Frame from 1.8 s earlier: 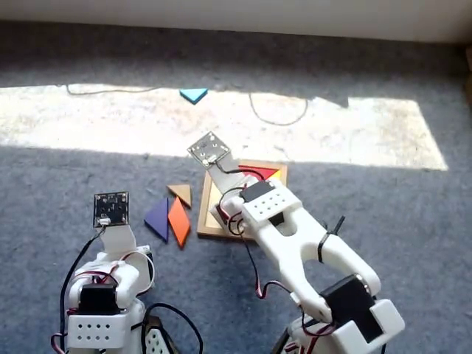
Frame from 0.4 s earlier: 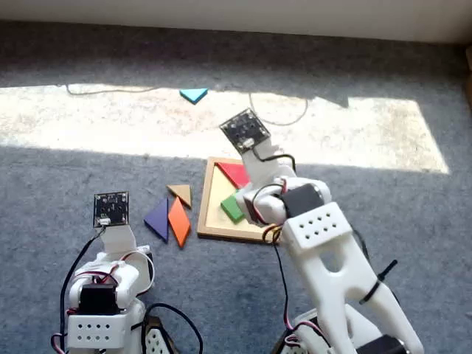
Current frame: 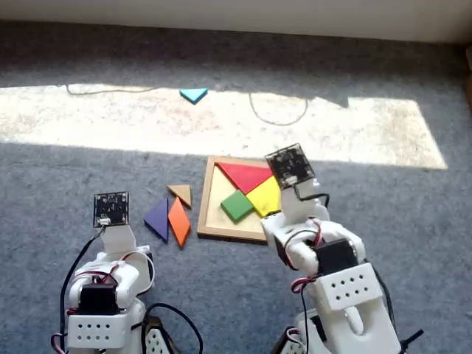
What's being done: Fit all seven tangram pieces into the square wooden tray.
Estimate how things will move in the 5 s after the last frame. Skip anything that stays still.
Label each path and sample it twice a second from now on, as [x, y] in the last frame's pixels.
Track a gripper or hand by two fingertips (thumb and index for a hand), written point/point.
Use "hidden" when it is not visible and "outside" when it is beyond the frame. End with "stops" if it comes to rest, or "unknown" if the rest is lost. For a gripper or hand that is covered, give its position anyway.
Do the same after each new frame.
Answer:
left gripper: [127, 260]/[136, 260] [133, 249]/[141, 251] [96, 184]/[103, 185] [109, 145]/[122, 148] [136, 104]/[150, 107] [152, 97]/[166, 100] [165, 99]/[180, 102] [178, 101]/[193, 104] [176, 98]/[192, 101] [176, 91]/[192, 93] [177, 98]/[192, 101]
right gripper: [273, 220]/[293, 214] [279, 226]/[296, 225] [284, 219]/[297, 221] stops
human hand: outside outside outside outside [122, 353]/[139, 340] [133, 353]/[153, 343] [148, 353]/[171, 347] [163, 353]/[188, 350] [159, 349]/[180, 334] [176, 345]/[191, 312] [177, 352]/[197, 333]

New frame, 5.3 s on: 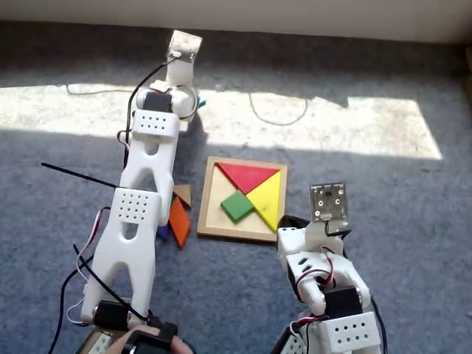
blue triangle: [192, 103] [192, 103] [192, 104] [185, 124] [178, 144] [177, 148] [177, 148] [176, 161] [176, 167] stops
left gripper: [176, 102]/[190, 105] [175, 105]/[187, 110] [178, 102]/[193, 104] [174, 117]/[187, 121] [170, 132]/[180, 138] [160, 129]/[170, 135] [159, 123]/[169, 129] [159, 147]/[169, 152] [154, 155]/[167, 161] [153, 164]/[182, 177] [155, 166]/[189, 181]
human hand: [167, 353]/[191, 353] [162, 353]/[185, 353] [205, 351]/[227, 333] outside outside outside outside outside outside outside outside

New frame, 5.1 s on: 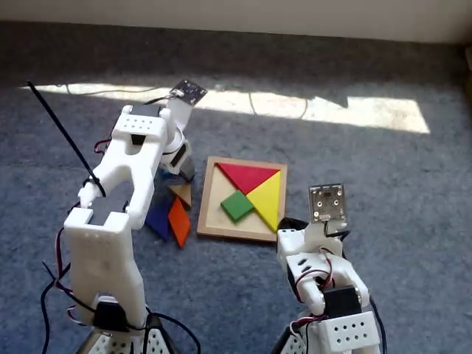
blue triangle: [173, 170] [175, 169] [96, 198] hidden [96, 198] [96, 198] [96, 198] [96, 198] [98, 198] [108, 192] [144, 187]
left gripper: [156, 166]/[190, 181] [165, 164]/[192, 178] [156, 151]/[172, 160] [92, 166]/[129, 178] [75, 190]/[115, 197] [76, 196]/[112, 203] [79, 197]/[111, 205] [82, 197]/[110, 206] [86, 196]/[111, 204] [97, 188]/[120, 197] [135, 182]/[154, 192]
right gripper: [283, 219]/[294, 221] [283, 219]/[294, 221] [283, 219]/[294, 221] [283, 219]/[294, 221] [283, 219]/[294, 221] [283, 219]/[294, 221] [283, 219]/[294, 221] [283, 219]/[294, 221] [283, 219]/[294, 221] [283, 219]/[294, 221] [296, 216]/[306, 218]

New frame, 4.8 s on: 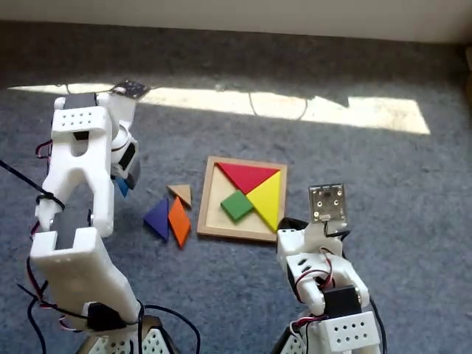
blue triangle: [121, 184] [178, 193] [225, 209] hidden [252, 223] stops
tan triangle: [182, 193] [182, 193] hidden [182, 193] [182, 193] hidden [182, 193] [182, 193] [184, 193] [187, 184] [197, 177]
left gripper: [111, 179]/[132, 188] [170, 187]/[188, 198] [218, 202]/[235, 219] [236, 212]/[253, 228] [225, 207]/[247, 229] [180, 192]/[203, 209] [158, 197]/[199, 202] [164, 191]/[203, 191] [172, 191]/[197, 191] [177, 182]/[199, 184] [189, 175]/[209, 180]
right gripper: [283, 219]/[294, 221] [315, 212]/[324, 214] [319, 210]/[329, 212] stops

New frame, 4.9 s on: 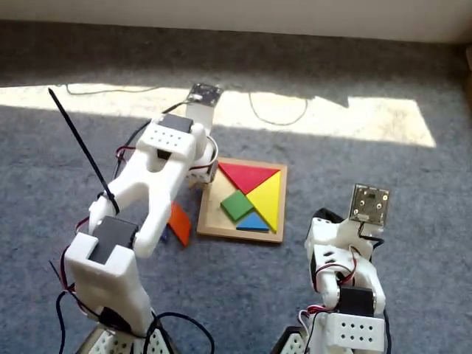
tan triangle: [193, 176] [218, 185] [221, 188] [221, 186] [229, 191] hidden hidden [235, 195] stops
orange parallelogram: [178, 222] [178, 222] [178, 222] [178, 222] [178, 222] hidden hidden [178, 222] [179, 222] [175, 223] [154, 223]
purple triangle: [157, 219] [157, 219] [157, 219] [157, 219] [157, 219] [157, 219] [157, 219] [157, 219] [157, 219] [152, 220] [135, 223]
green square: [237, 206] [237, 206] [237, 206] [237, 206] [238, 208] [242, 211] stops
left gripper: [185, 174]/[206, 178] [209, 181]/[230, 187] [207, 181]/[232, 187] [205, 175]/[219, 179] [219, 188]/[231, 192] [222, 197]/[234, 202] [195, 210]/[209, 215] [163, 222]/[179, 226] [166, 224]/[188, 225] [164, 223]/[192, 219] [142, 214]/[167, 210]

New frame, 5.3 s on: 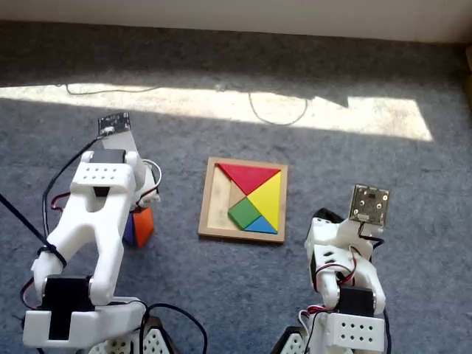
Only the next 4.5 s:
orange parallelogram: [142, 223] [142, 223] [149, 217] [172, 202] [195, 187] hidden [238, 184] [234, 183] [227, 185] [221, 187]
left gripper: [130, 209]/[153, 205] [127, 215]/[169, 212] [142, 214]/[168, 209] [165, 199]/[183, 198] [195, 185]/[208, 186] [223, 183]/[236, 185] [226, 185]/[245, 187] [214, 178]/[240, 179] [212, 173]/[233, 174] [214, 172]/[231, 173]

